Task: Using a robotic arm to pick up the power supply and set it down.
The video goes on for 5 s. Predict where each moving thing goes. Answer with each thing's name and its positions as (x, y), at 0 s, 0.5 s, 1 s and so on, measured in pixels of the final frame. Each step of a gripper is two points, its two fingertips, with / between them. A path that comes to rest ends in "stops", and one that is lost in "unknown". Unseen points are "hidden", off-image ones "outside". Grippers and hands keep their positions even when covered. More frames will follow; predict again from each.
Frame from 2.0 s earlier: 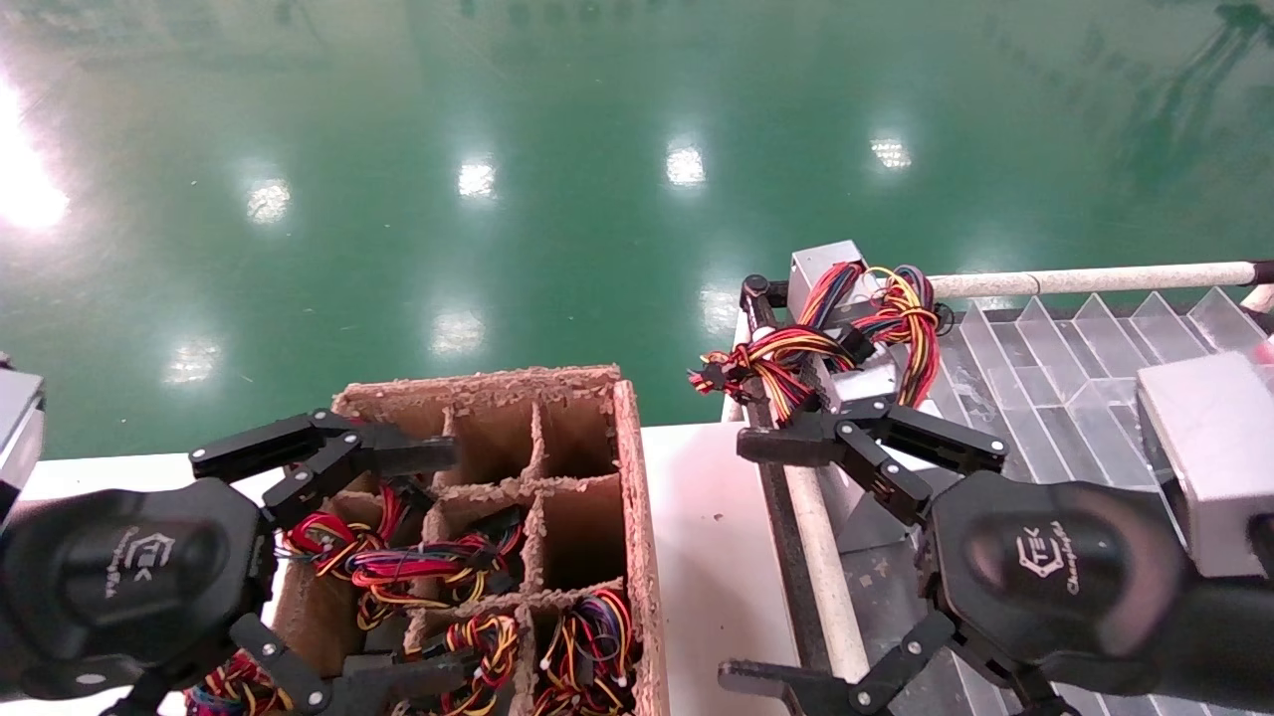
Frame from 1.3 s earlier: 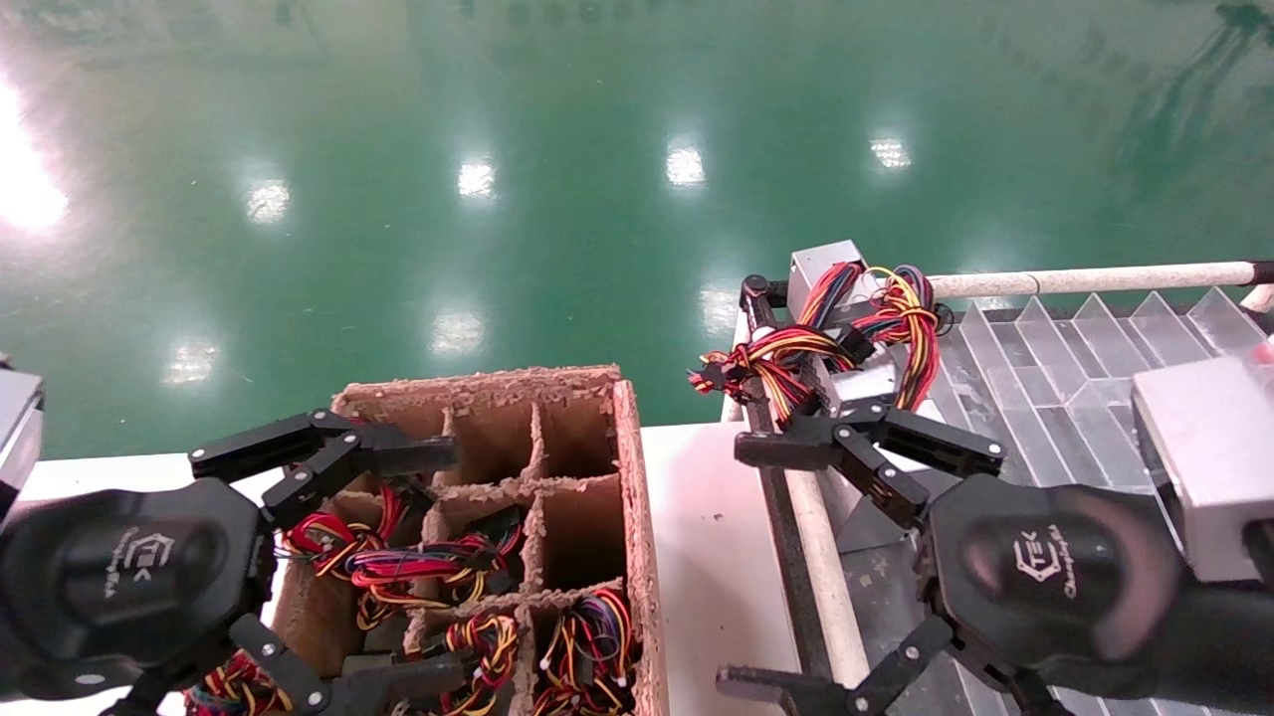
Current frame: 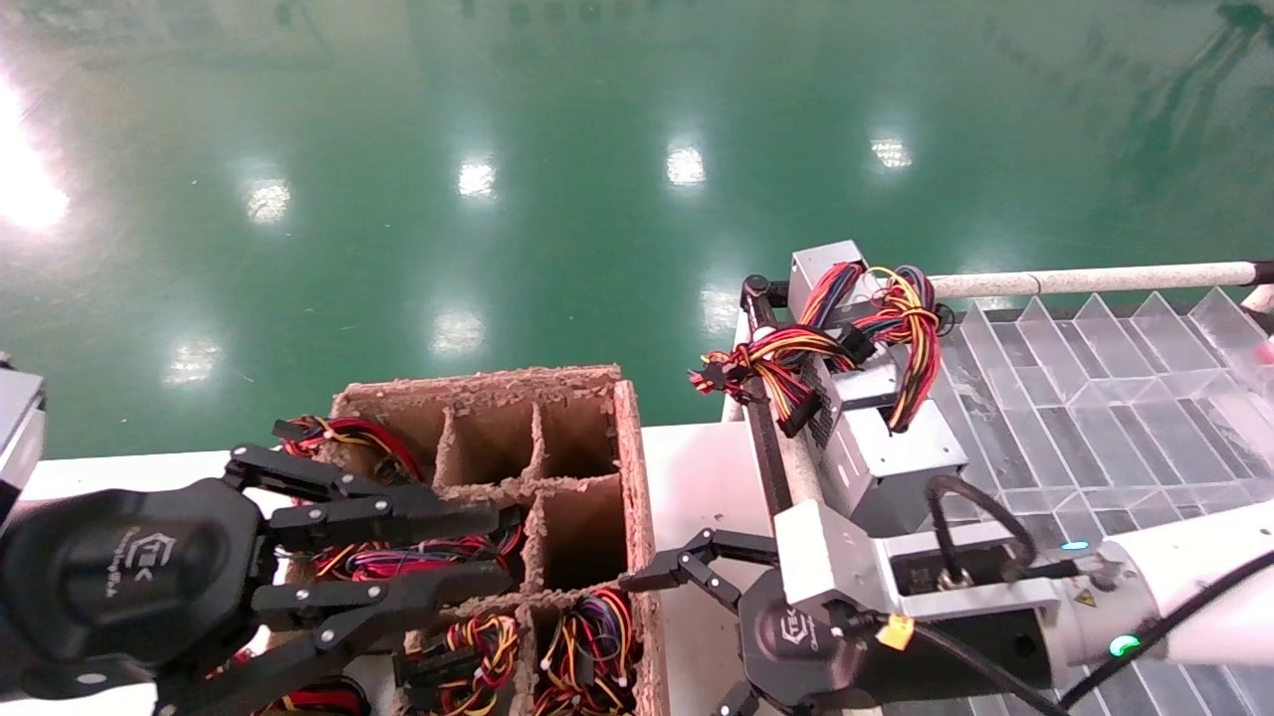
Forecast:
grey power supply with coloured cables: (587, 680) (587, 680) (587, 680) (587, 677) (587, 674) (587, 650) (590, 612) (598, 521) (656, 438) (748, 516) (823, 570)
robot's left gripper: (459, 590)/(457, 523) (463, 563)/(462, 547) stops
robot's right gripper: outside/(645, 597) (618, 694)/(620, 589) (607, 663)/(608, 605) (603, 622)/(604, 605) (595, 578)/(595, 568) (587, 529)/(588, 520) (596, 474)/(598, 464) (630, 316)/(633, 305) (748, 144)/(753, 131) (903, 291)/(907, 276) (1002, 427)/(1004, 412)

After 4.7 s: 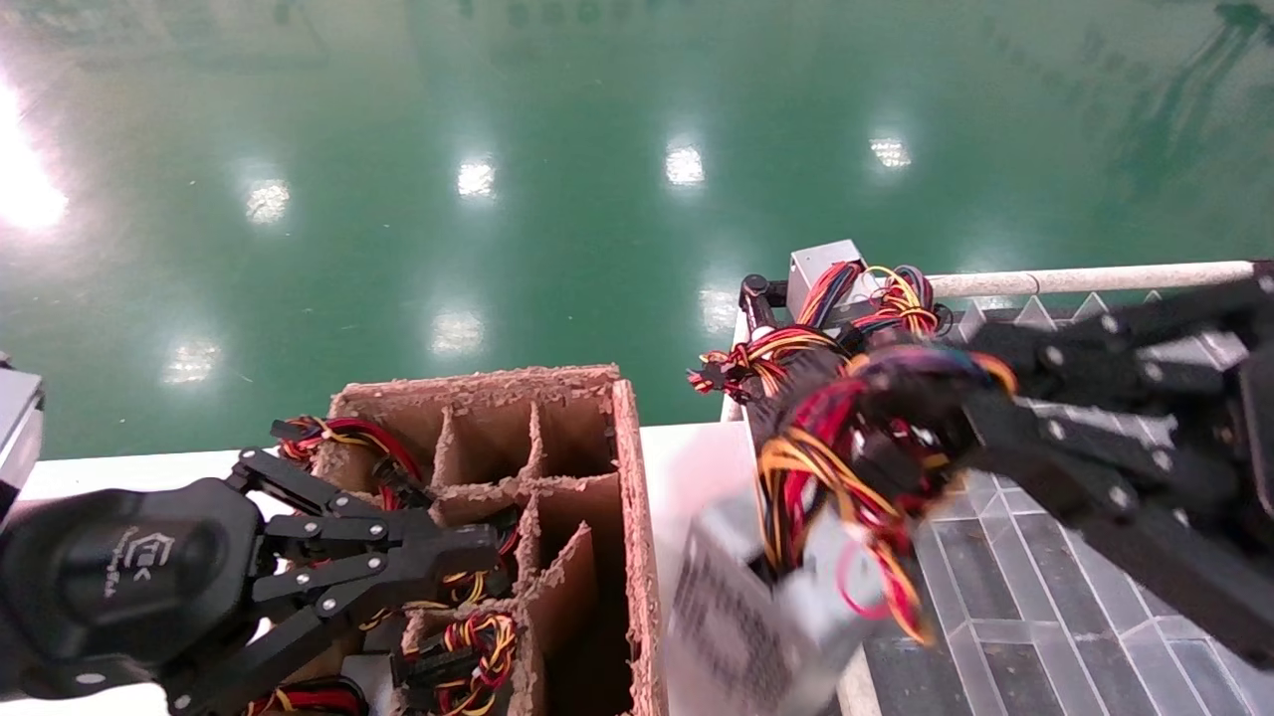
grey power supply with coloured cables: (786, 585) (848, 560) (909, 536) (990, 512) (1026, 528) (1002, 525) (985, 517) (947, 510) (900, 513) (905, 523) (903, 529)
robot's right gripper: (948, 381)/(950, 365) (1026, 421)/(1029, 408) (1089, 369)/(1094, 359) (1193, 362)/(1200, 354) (1189, 397)/(1195, 390) (1137, 389)/(1143, 381) (1121, 346)/(1127, 339) (1054, 338)/(1059, 331) (931, 310)/(935, 304) (950, 321)/(955, 316) (946, 345)/(951, 340)

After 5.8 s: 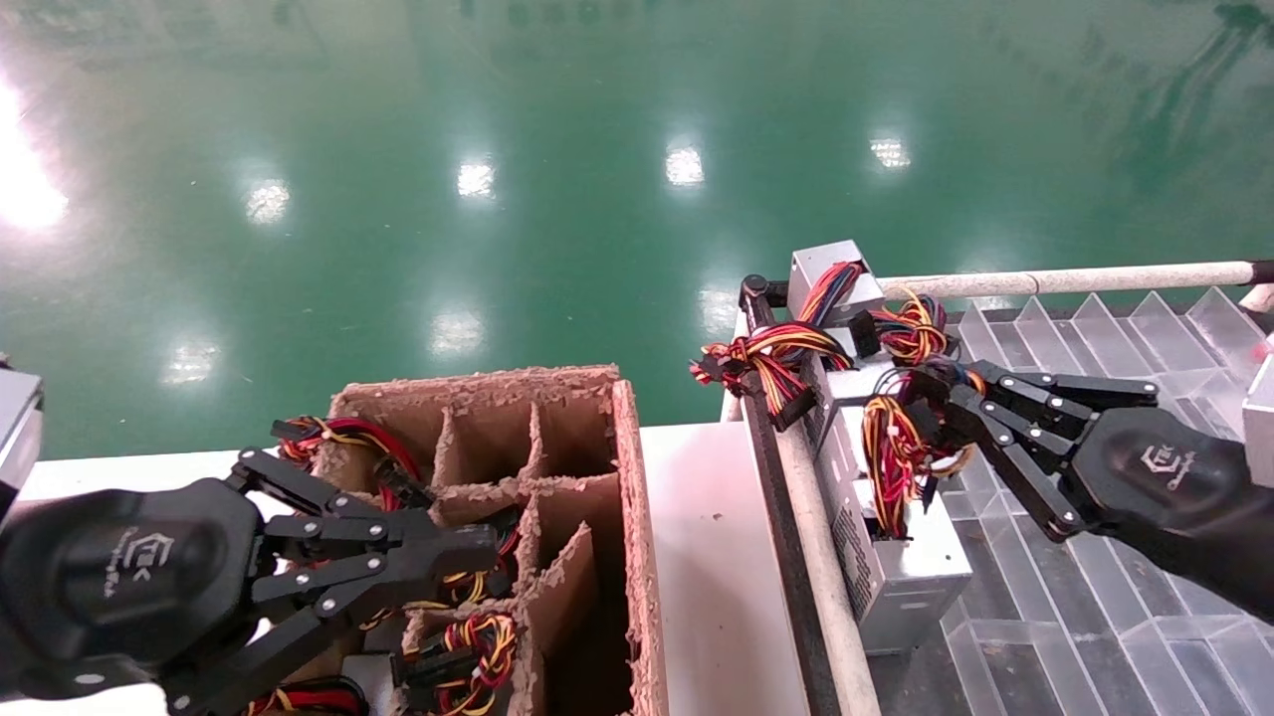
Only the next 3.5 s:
grey power supply with coloured cables: (900, 537) (903, 548) (907, 556) stops
robot's left gripper: (463, 559)/(462, 550) (463, 559)/(462, 550) (463, 559)/(462, 550) (463, 559)/(462, 550) (463, 559)/(462, 550) (462, 564)/(462, 546) (458, 593)/(457, 521) (441, 637)/(440, 489)
robot's right gripper: (943, 384)/(948, 379) (934, 386)/(945, 372) (920, 377)/(955, 333) (893, 369)/(950, 289) (856, 414)/(909, 305) (819, 476)/(857, 347) (787, 562)/(808, 409) (770, 649)/(775, 473)

